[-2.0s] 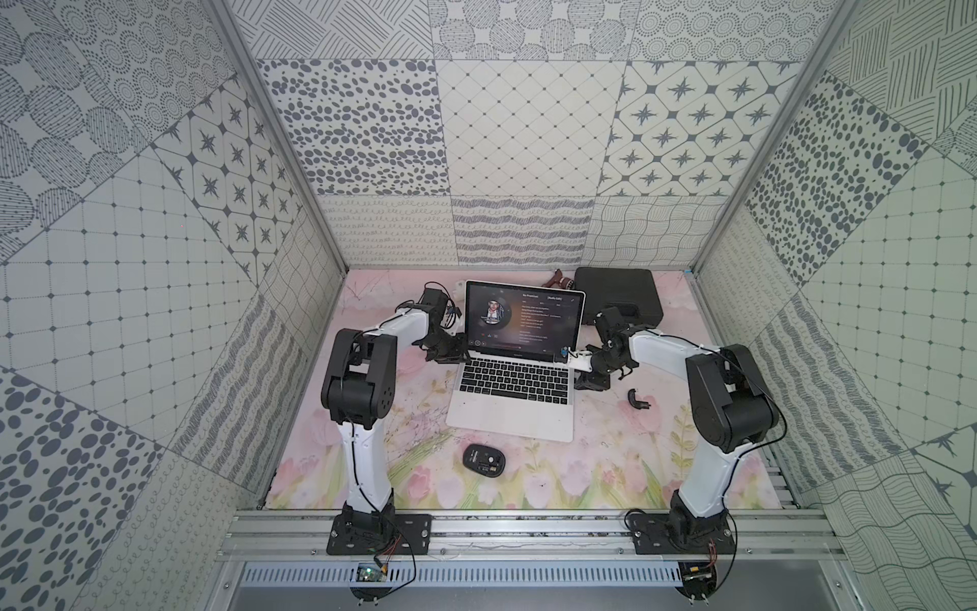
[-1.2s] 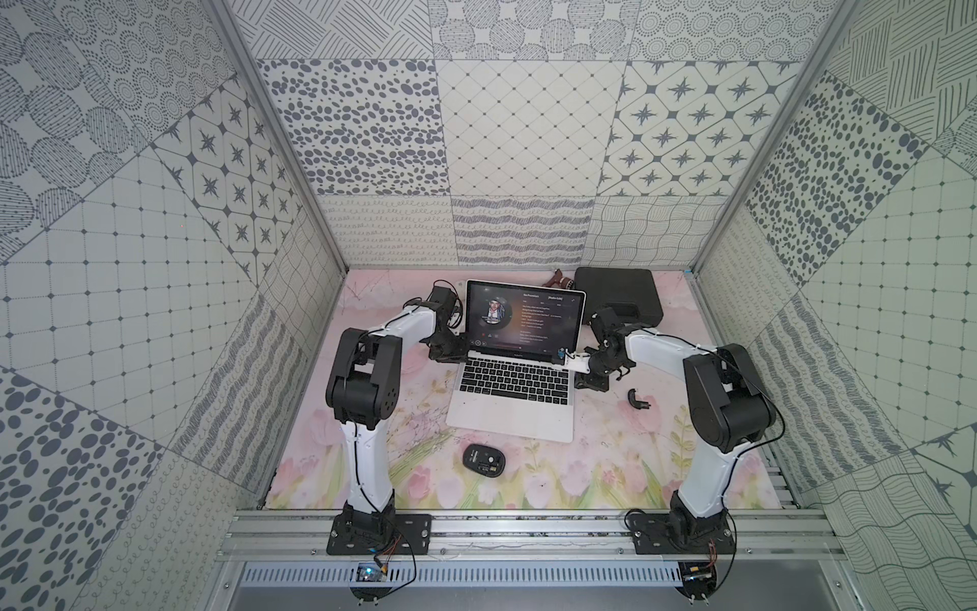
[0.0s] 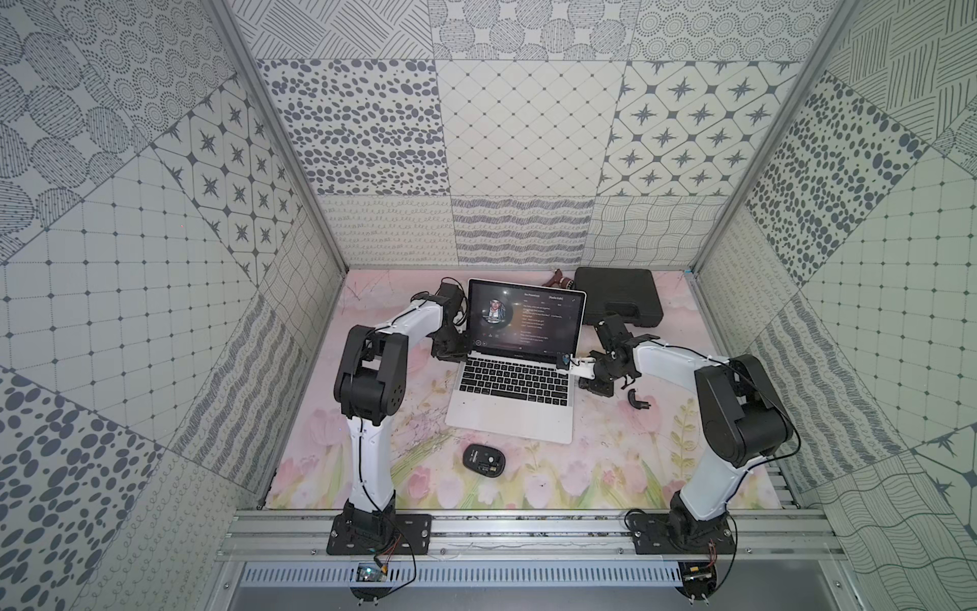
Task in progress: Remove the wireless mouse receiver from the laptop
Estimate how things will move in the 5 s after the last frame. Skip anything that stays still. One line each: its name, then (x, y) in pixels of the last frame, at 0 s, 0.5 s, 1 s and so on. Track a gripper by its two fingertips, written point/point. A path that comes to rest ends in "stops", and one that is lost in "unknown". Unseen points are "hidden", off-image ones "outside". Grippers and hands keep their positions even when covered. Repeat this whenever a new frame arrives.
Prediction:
silver laptop: (516, 362) (519, 365) (514, 383) (505, 390) stops
black wireless mouse: (484, 460) (484, 460) (484, 469) (487, 492) stops
left gripper: (466, 357)/(467, 350) (470, 360)/(473, 351) (456, 364)/(456, 353) (449, 374)/(447, 364) (454, 379)/(453, 371) (487, 411)/(487, 406) (503, 421)/(503, 416) (522, 423)/(522, 419) (522, 421)/(522, 416) (527, 411)/(527, 407) (532, 398)/(532, 395)
right gripper: (580, 388)/(580, 376) (598, 383)/(597, 371) (576, 403)/(571, 388) (568, 411)/(563, 396) (562, 418)/(559, 403) (557, 431)/(554, 415) (553, 440)/(550, 424) (548, 445)/(545, 429) (547, 445)/(544, 429) (548, 410)/(544, 396) (551, 375)/(545, 363)

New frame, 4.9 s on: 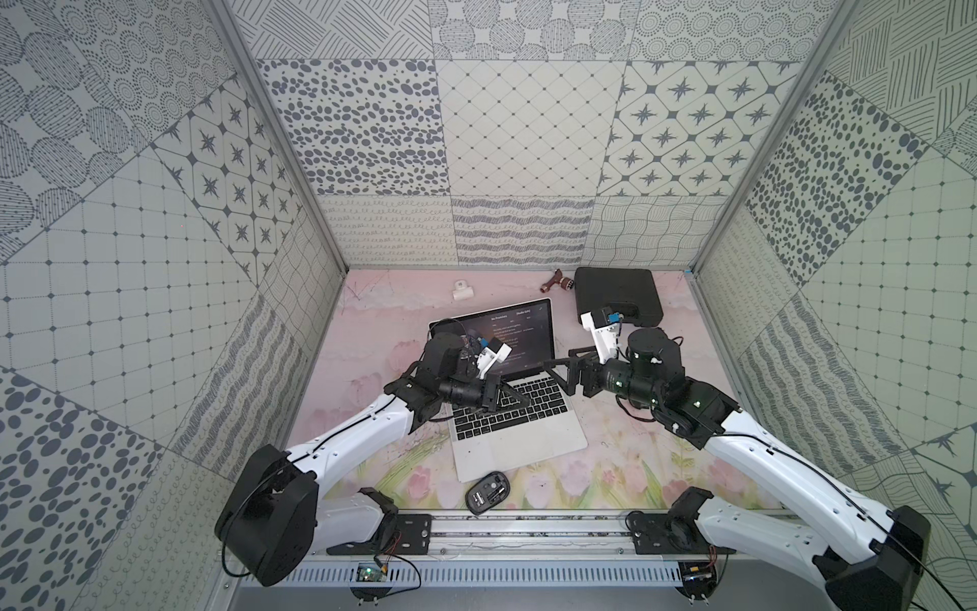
tiny USB mouse receiver: (533, 400) (536, 380) (549, 374) (563, 354) (568, 360) (567, 366) (567, 368) (569, 364) (572, 357) (557, 372) (557, 382)
left gripper: (531, 402)/(531, 399) (534, 382)/(534, 379) (547, 376)/(547, 371) (560, 357)/(560, 352) (565, 362)/(565, 357) (563, 367)/(563, 363) (563, 370)/(563, 365) (557, 365)/(557, 358) (547, 357)/(547, 347) (514, 446)/(518, 431) (493, 503)/(498, 481)
right gripper: (550, 376)/(544, 364) (557, 370)/(553, 360) (564, 392)/(576, 364) (575, 387)/(584, 356) (564, 375)/(572, 345) (561, 373)/(567, 347) (565, 374)/(568, 354) (567, 370)/(570, 355) (572, 362)/(576, 354) (558, 375)/(560, 369) (558, 385)/(561, 377)

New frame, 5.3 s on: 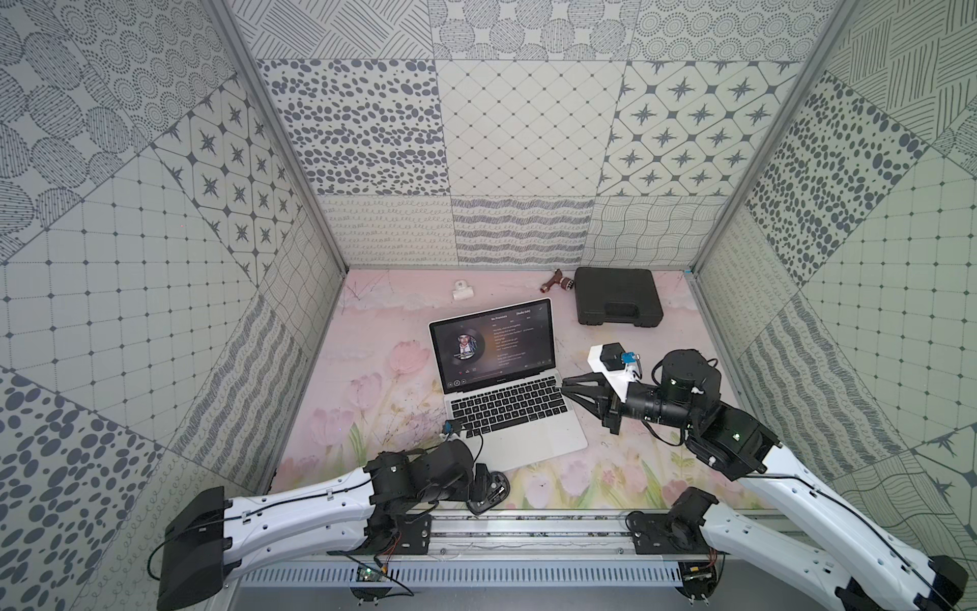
silver laptop: (505, 390) (513, 379) (528, 361) (537, 350) stops
black wireless mouse: (487, 492) (487, 492) (487, 492) (487, 492) (487, 492) (487, 492) (487, 492) hidden hidden (540, 449) (540, 450)
tiny USB mouse receiver: (559, 386) (557, 388) (561, 388) (563, 389) (562, 391) (566, 396) (568, 398) (574, 398) (574, 392) (577, 379) (578, 379)
left gripper: (495, 501)/(498, 480) (504, 454)/(501, 437) (511, 418)/(509, 403) (509, 403)/(508, 389) (505, 438)/(507, 423) (492, 512)/(502, 486) (489, 521)/(505, 491) (496, 515)/(513, 487) (518, 487)/(534, 464) (536, 464)/(557, 448) (533, 472)/(556, 451)
right gripper: (560, 390)/(563, 382) (559, 391)/(562, 383) (564, 392)/(566, 383) (566, 393)/(567, 385) (565, 394)/(566, 386) (568, 399)/(571, 391) (569, 401)/(572, 394) (576, 401)/(577, 393) (576, 395)/(579, 387) (579, 383)/(582, 376) (579, 383)/(582, 375)

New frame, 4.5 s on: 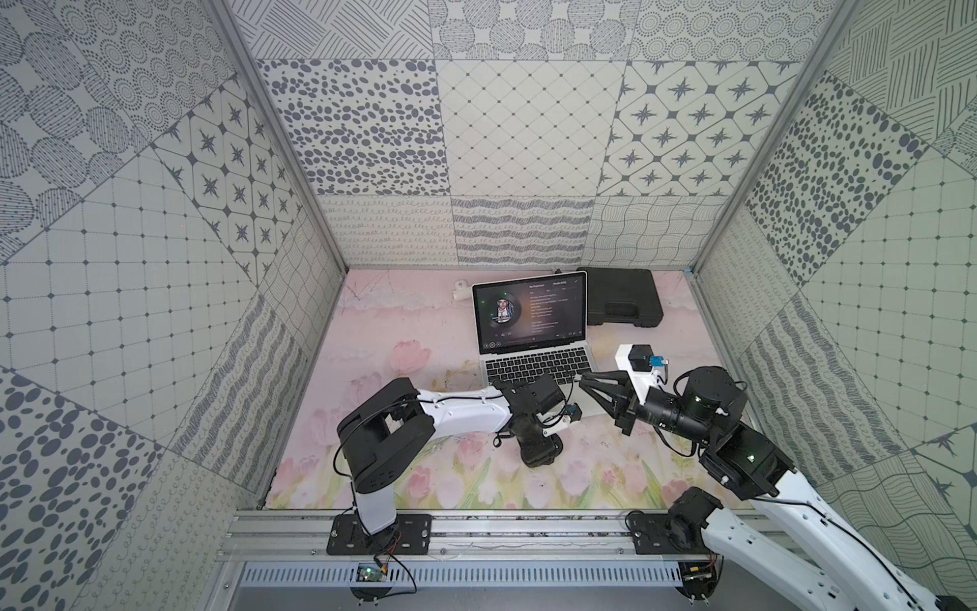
left gripper: (536, 464)/(557, 448) (533, 472)/(556, 451) (531, 477)/(554, 453) (531, 472)/(551, 448) (529, 469)/(546, 446) (525, 471)/(539, 450) (524, 471)/(536, 449) (527, 466)/(536, 445) (530, 461)/(536, 440) stops

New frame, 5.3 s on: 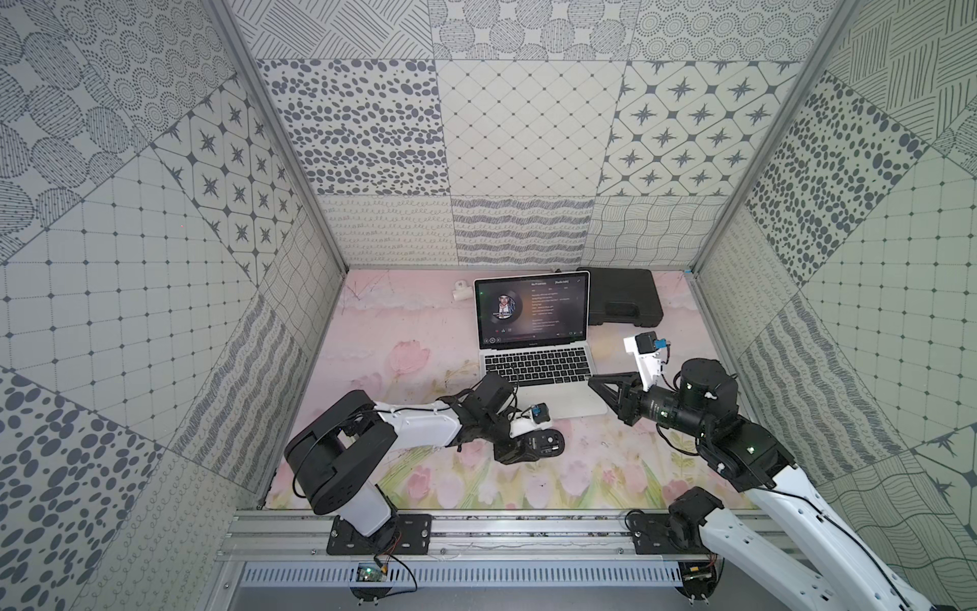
tiny USB mouse receiver: (586, 380) (585, 397) (576, 409) (576, 413) (572, 424) (569, 426) (563, 423) (556, 419) (557, 422) (567, 433) (567, 436)
left gripper: (536, 457)/(539, 434) (533, 453)/(531, 431) (533, 451)/(528, 429) (539, 450)/(534, 428) (529, 462)/(523, 437) (528, 463)/(522, 439) (528, 466)/(521, 441) (530, 466)/(520, 438) (536, 453)/(523, 422) (538, 455)/(523, 426) (542, 460)/(527, 432)
right gripper: (588, 383)/(589, 377) (587, 400)/(587, 394) (577, 412)/(577, 406) (579, 416)/(579, 410) (575, 427)/(575, 421) (572, 429)/(572, 423) (565, 425)/(565, 419) (557, 422)/(557, 416) (558, 425)/(558, 419) (568, 436)/(567, 430) (568, 439)/(567, 433)

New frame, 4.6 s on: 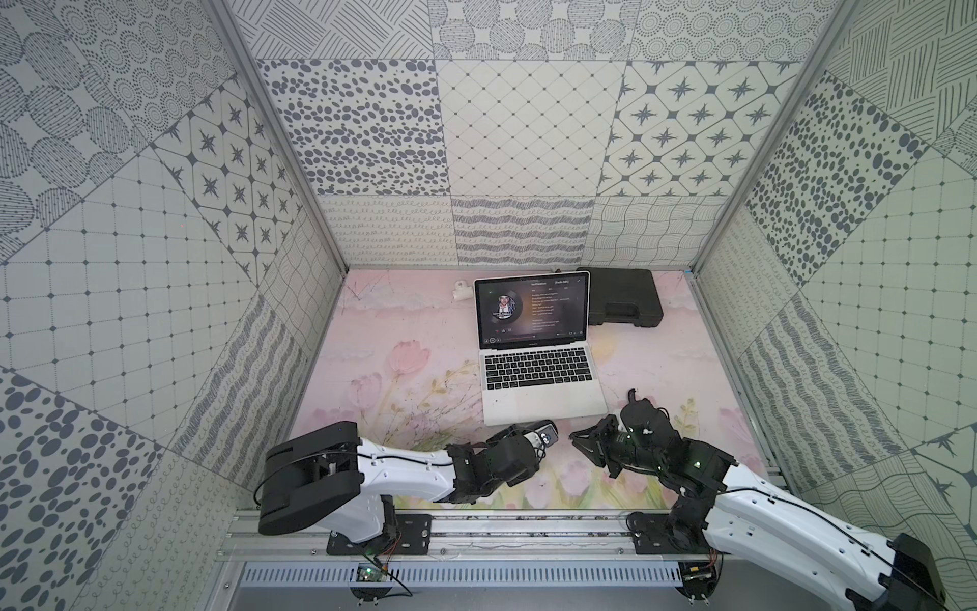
black wireless mouse: (537, 437) (543, 442) (547, 445) (551, 448) (555, 452) (556, 452) (554, 446) (552, 440) (550, 444) (549, 459) (547, 469)
left gripper: (539, 457)/(524, 429) (544, 461)/(528, 433) (547, 465)/(532, 436) (550, 468)/(535, 438) (555, 472)/(542, 441) (557, 472)/(545, 441) (553, 466)/(542, 436) (550, 460)/(539, 432) (547, 462)/(538, 436) (544, 474)/(538, 450) (543, 483)/(537, 460)
right gripper: (571, 440)/(569, 434) (567, 439)/(566, 433) (565, 439)/(563, 433) (566, 441)/(564, 435) (568, 444)/(567, 437) (574, 444)/(571, 432) (584, 439)/(578, 419) (595, 435)/(585, 406) (616, 419)/(601, 394) (640, 399)/(617, 390) (645, 393)/(618, 392)

